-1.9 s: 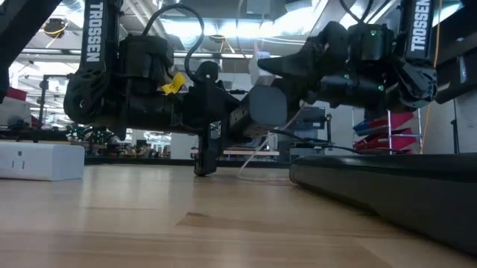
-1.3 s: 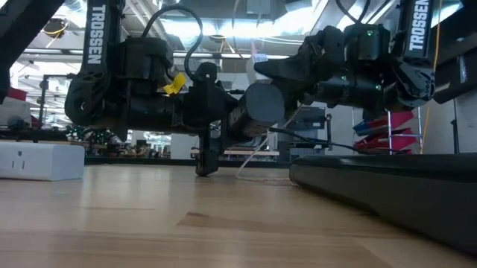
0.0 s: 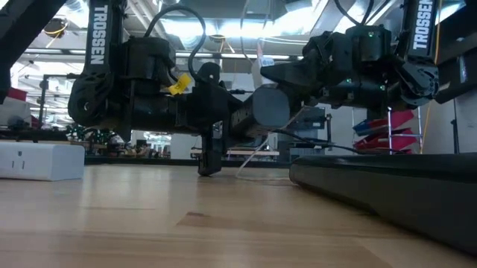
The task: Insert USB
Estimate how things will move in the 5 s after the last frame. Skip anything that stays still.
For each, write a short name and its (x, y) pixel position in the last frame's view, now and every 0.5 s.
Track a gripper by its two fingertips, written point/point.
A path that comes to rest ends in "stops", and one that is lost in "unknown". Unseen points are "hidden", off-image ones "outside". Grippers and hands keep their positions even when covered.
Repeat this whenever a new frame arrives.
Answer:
pale pink USB cable: (282, 127) (282, 127) (282, 128) (282, 129) (282, 128) (282, 125) (282, 119) (282, 114) (284, 114) (287, 118) (291, 121)
robot's right gripper: (259, 88)/(254, 97) (260, 85)/(255, 97) (260, 98)/(255, 106) (263, 88)/(254, 99) (262, 80)/(254, 93) (262, 62)/(256, 74) (268, 58)/(259, 69) (265, 61)/(260, 63) (263, 56)/(256, 63) (266, 49)/(257, 78) (262, 63)/(254, 92)

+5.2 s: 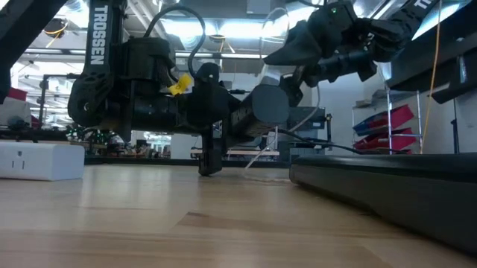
pale pink USB cable: (292, 123) (293, 125) (291, 125) (287, 120) (286, 116) stops
robot's right gripper: (264, 61)/(254, 90) (267, 63)/(259, 83) (266, 66)/(260, 80) (264, 67)/(259, 81) (262, 59)/(258, 69) (259, 69)/(255, 80) (262, 71)/(257, 84) (256, 76)/(252, 88) (266, 84)/(260, 93) (253, 93)/(248, 102) (258, 88)/(253, 97)

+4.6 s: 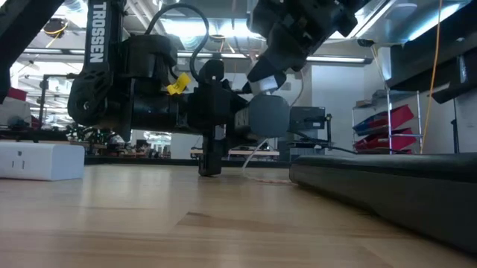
black tower power strip: (259, 121) (260, 120) (260, 120) (260, 119) (259, 119) (258, 118) (259, 118) (260, 112) (259, 100) (258, 102) (255, 113)
white USB charger: (264, 81) (267, 82) (270, 83) (274, 84) (269, 85) (265, 86) (266, 86) (266, 78) (265, 59) hidden hidden
pale pink USB cable: (284, 112) (285, 113) (287, 114) (288, 115) (287, 115) (285, 116) (286, 115) (287, 109) (288, 97) (303, 94) (310, 95)
robot's left gripper: (252, 115)/(252, 144) (252, 115)/(252, 143) (251, 114)/(252, 143) (251, 114)/(251, 142) (251, 114)/(251, 142) (251, 113)/(252, 141) (252, 112)/(253, 140) (252, 112)/(253, 140) (250, 100)/(256, 125) (248, 107)/(259, 119) (256, 131)/(263, 131)
robot's right gripper: (253, 97)/(248, 106) (259, 90)/(254, 99) (260, 96)/(255, 104) (264, 95)/(259, 103) (260, 100)/(256, 108) (252, 90)/(248, 98) (250, 86)/(245, 94) (263, 94)/(256, 101) (269, 38)/(262, 47) (281, 39)/(277, 46) (289, 62)/(287, 64)

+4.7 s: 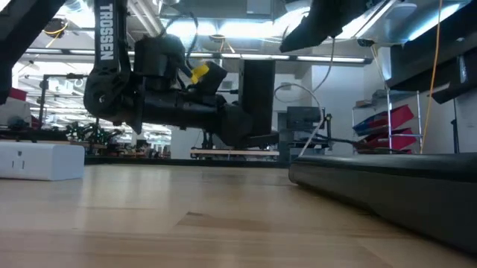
black tower power strip: (257, 103) (253, 119) (242, 132) (236, 127) (231, 127) (231, 134) (230, 138) (213, 115) (218, 137) (227, 137) (227, 138)
pale pink USB cable: (309, 93) (310, 97) (313, 108) (311, 112) (310, 112) (307, 103) (309, 103) (310, 103) (298, 128) (281, 137) (267, 143)
large flat black device: (395, 190) (395, 190) (395, 190) (395, 190) (395, 190) (391, 191) (390, 192) (388, 193) (384, 194) stops
robot's left gripper: (253, 117)/(263, 123) (252, 141)/(258, 138) (242, 156)/(245, 149) (238, 147)/(240, 145) (233, 145)/(236, 141) (233, 151)/(233, 150) (232, 147)/(235, 143) (221, 110)/(203, 81) (216, 119)/(217, 113) (212, 129)/(215, 125) (216, 122)/(216, 120)
robot's right gripper: (283, 47)/(280, 52) (292, 66)/(290, 67) (304, 93)/(299, 94) (310, 72)/(297, 87) (311, 54)/(295, 72) (305, 59)/(292, 77) (307, 55)/(287, 83) (344, 22)/(305, 73) (332, 64)/(303, 96) (342, 95)/(318, 117) (380, 59)/(349, 88)

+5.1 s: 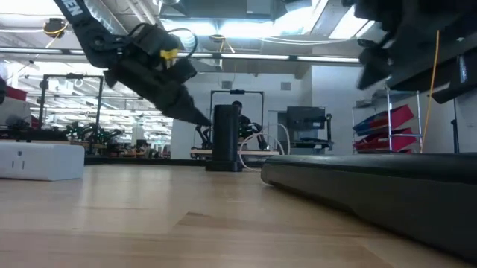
robot's left gripper: (209, 126)/(207, 126) (196, 79)/(188, 66) (180, 77)/(168, 63) (173, 77)/(164, 65) (171, 82)/(163, 71) (171, 83)/(162, 72) (171, 83)/(162, 72) (169, 86)/(159, 75) (169, 86)/(160, 76) (169, 87)/(161, 77) (197, 96)/(198, 96)
robot's right gripper: (401, 56)/(366, 90) outside/(427, 124) (411, 112)/(372, 126) (363, 74)/(333, 95) (362, 76)/(332, 94) (364, 79)/(334, 96) (375, 79)/(340, 97) (375, 82)/(341, 99) (372, 81)/(339, 97) (369, 82)/(338, 97) (304, 64)/(299, 75)

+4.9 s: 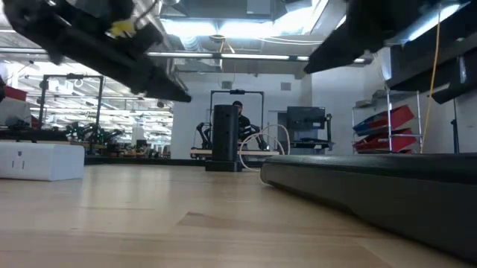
black tower power strip: (225, 138) (225, 138) (238, 139) (256, 137) (267, 136) stops
pale pink USB cable: (265, 144) (265, 144) (271, 140) (281, 134) (286, 133) stops
robot's left gripper: (186, 98)/(189, 100) (208, 119)/(207, 115) (226, 143)/(230, 141) (240, 155)/(243, 146) (256, 155)/(254, 145) (234, 146)/(237, 143) (228, 151)/(232, 149) (226, 124)/(224, 122) (164, 91)/(144, 88) outside outside
robot's right gripper: (309, 64)/(303, 73) (309, 60)/(295, 71) (320, 44)/(294, 63) (318, 41)/(293, 62) (318, 41)/(294, 63) (323, 52)/(298, 71) (323, 54)/(298, 71) (331, 79)/(305, 90) (308, 78)/(285, 90) stops

